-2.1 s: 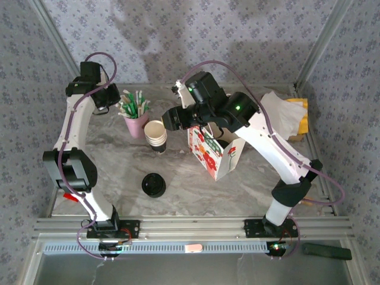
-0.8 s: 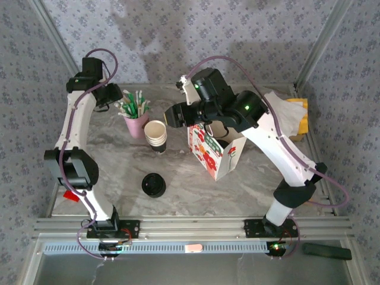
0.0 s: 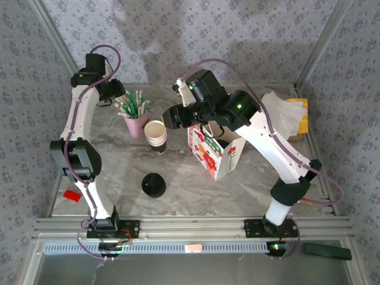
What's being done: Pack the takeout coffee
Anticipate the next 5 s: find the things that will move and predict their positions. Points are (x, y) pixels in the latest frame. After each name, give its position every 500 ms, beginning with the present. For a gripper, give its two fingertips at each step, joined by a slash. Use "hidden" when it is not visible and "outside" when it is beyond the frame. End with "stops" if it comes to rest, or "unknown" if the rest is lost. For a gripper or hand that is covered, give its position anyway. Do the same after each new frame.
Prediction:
robot's left gripper: (113, 96)/(120, 93) (114, 96)/(120, 94) (115, 97)/(120, 95) (112, 101)/(119, 99) (115, 105)/(121, 103) (116, 102)/(120, 100) (118, 100)/(119, 100) (116, 97)/(119, 96) (114, 97)/(120, 95) (115, 97)/(120, 95) (116, 101)/(122, 100)

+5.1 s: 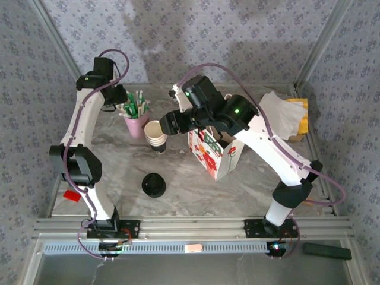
white wrapped straw: (126, 109) (126, 109) (126, 109) (126, 108) (124, 103) (123, 99) (128, 95) (156, 93) (184, 91) (207, 90) (210, 95)
robot's left gripper: (116, 101)/(122, 100) (113, 102)/(120, 100) (112, 103)/(119, 101) (114, 104)/(119, 102) (116, 102)/(118, 101) (115, 96)/(116, 96) (117, 80)/(117, 80) (126, 70)/(126, 70) (170, 76)/(170, 76) (194, 90)/(194, 90) (197, 90)/(197, 90)
robot's right gripper: (162, 126)/(173, 123) (162, 127)/(174, 124) (162, 127)/(173, 123) (162, 127)/(174, 124) (162, 128)/(174, 124) (162, 127)/(174, 124) (182, 104)/(194, 102) (211, 87)/(223, 83) (217, 101)/(226, 89) (211, 91)/(219, 79) (208, 104)/(211, 92)

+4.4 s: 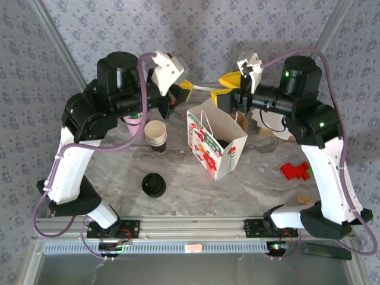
white wrapped straw: (206, 89) (210, 94) (213, 99) (216, 104) (219, 100) (214, 92) (207, 89) hidden hidden hidden hidden
robot's left gripper: (190, 86)/(190, 86) (196, 90)/(196, 90) (198, 91)/(198, 91) (198, 90)/(198, 90) (185, 71)/(199, 90) (149, 61)/(172, 78) (157, 65)/(179, 80) (160, 66)/(181, 80) (166, 73)/(191, 89) (172, 83)/(197, 95) (164, 85)/(188, 93)
robot's right gripper: (212, 93)/(221, 81) (209, 102)/(213, 89) (208, 101)/(211, 91) (203, 103)/(203, 103) (210, 96)/(210, 95) (204, 75)/(204, 74) (199, 83)/(202, 82) (196, 87)/(202, 84) (239, 63)/(251, 61) (264, 103)/(278, 107) (249, 106)/(269, 105)

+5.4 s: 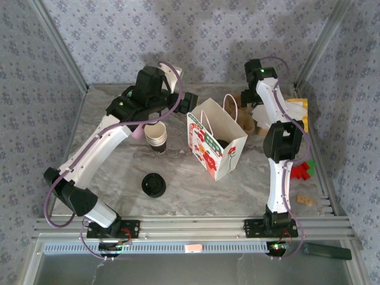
robot's right gripper: (249, 105)/(269, 103) (246, 103)/(266, 103) (260, 110)/(280, 113) (252, 119)/(272, 122) (253, 110)/(272, 112) (249, 114)/(268, 115) (252, 116)/(268, 115) (256, 112)/(269, 111) (258, 112)/(268, 112) (260, 112)/(263, 112) (260, 109)/(260, 109)

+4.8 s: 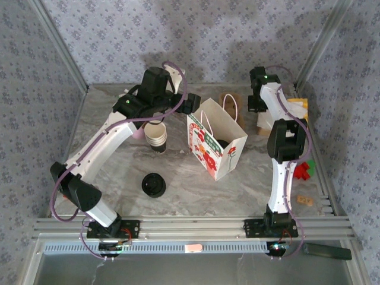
white paper napkin: (280, 116) (277, 117) (273, 118) (272, 119) (272, 119) (275, 117) stops
robot's right gripper: (261, 111)/(261, 111) (260, 102)/(260, 102) (256, 111)/(259, 111) (251, 117)/(262, 116) (260, 130)/(274, 123) (255, 133)/(268, 123) (255, 130)/(267, 120) (255, 131)/(267, 122) (256, 135)/(269, 126) (259, 133)/(268, 125) (261, 129)/(265, 127)

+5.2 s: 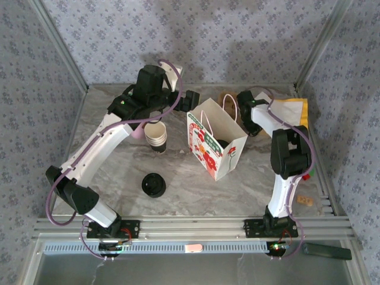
white paper napkin: (275, 115) (273, 116) (271, 107) (271, 98) (265, 87) (263, 79) (261, 78) (260, 81) (255, 82) (236, 87) (210, 98)
robot's left gripper: (174, 88)/(195, 95) (174, 88)/(196, 95) (178, 89)/(200, 98) (181, 89)/(203, 103) (189, 82)/(210, 104) (196, 79)/(217, 103) (221, 74)/(240, 100) (225, 68)/(241, 87) (233, 77)/(234, 78) (214, 70)/(214, 71) (191, 67)/(192, 67)
robot's right gripper: (263, 127)/(264, 126) (264, 121)/(264, 121) (265, 106)/(265, 106) (270, 91)/(270, 91) (268, 77)/(268, 77) (267, 66)/(267, 66) (264, 67)/(264, 67) (262, 70)/(262, 70) (262, 70)/(262, 70) (265, 70)/(273, 74) (260, 114)/(277, 100)

